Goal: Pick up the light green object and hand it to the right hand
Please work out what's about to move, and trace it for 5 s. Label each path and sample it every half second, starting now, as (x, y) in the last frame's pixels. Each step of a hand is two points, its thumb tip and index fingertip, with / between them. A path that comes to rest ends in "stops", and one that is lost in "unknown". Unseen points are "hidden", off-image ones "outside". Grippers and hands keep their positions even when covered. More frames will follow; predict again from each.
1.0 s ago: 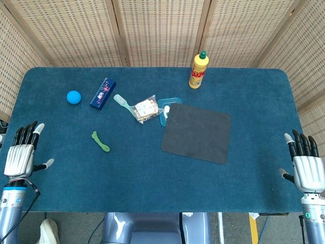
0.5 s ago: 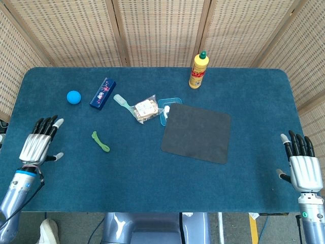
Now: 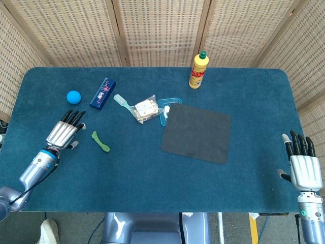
light green clay strip: (101, 142) (101, 142) (101, 142) (101, 143) (102, 141) (112, 137) (142, 133) (164, 136) (174, 140) (177, 141) (179, 142)
left robot hand: (77, 142)/(85, 128) (87, 139)/(93, 130) (92, 138)/(97, 131) (93, 137)/(96, 133) (92, 136)/(94, 133) (103, 135)/(106, 130) (134, 133)/(138, 128) (156, 136)/(159, 131) (165, 138)/(169, 135) (168, 139)/(172, 136) (170, 140)/(174, 137)
right robot hand: (278, 170)/(283, 134) (278, 170)/(283, 135) (278, 170)/(283, 135) (278, 170)/(283, 135) (277, 171)/(282, 135) (268, 168)/(269, 133) (242, 157)/(238, 124) (216, 150)/(206, 129) (199, 148)/(192, 134) (191, 149)/(185, 138) (186, 149)/(180, 139)

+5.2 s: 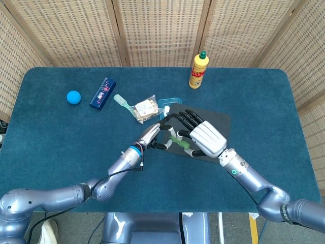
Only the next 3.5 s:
light green clay strip: (180, 142) (181, 142) (182, 143) (182, 142) (180, 139) (173, 135) (179, 132) (229, 141)
left robot hand: (171, 140)/(175, 137) (172, 141)/(176, 137) (172, 142)/(176, 139) (171, 142)/(175, 139) (163, 139)/(166, 136) (140, 133)/(143, 130) (107, 126)/(110, 123) (83, 119)/(86, 117)
right robot hand: (185, 149)/(179, 139) (186, 148)/(181, 140) (186, 147)/(181, 141) (189, 145)/(184, 141) (195, 142)/(189, 137) (208, 139)/(201, 133) (227, 134)/(220, 129) (244, 130)/(238, 124)

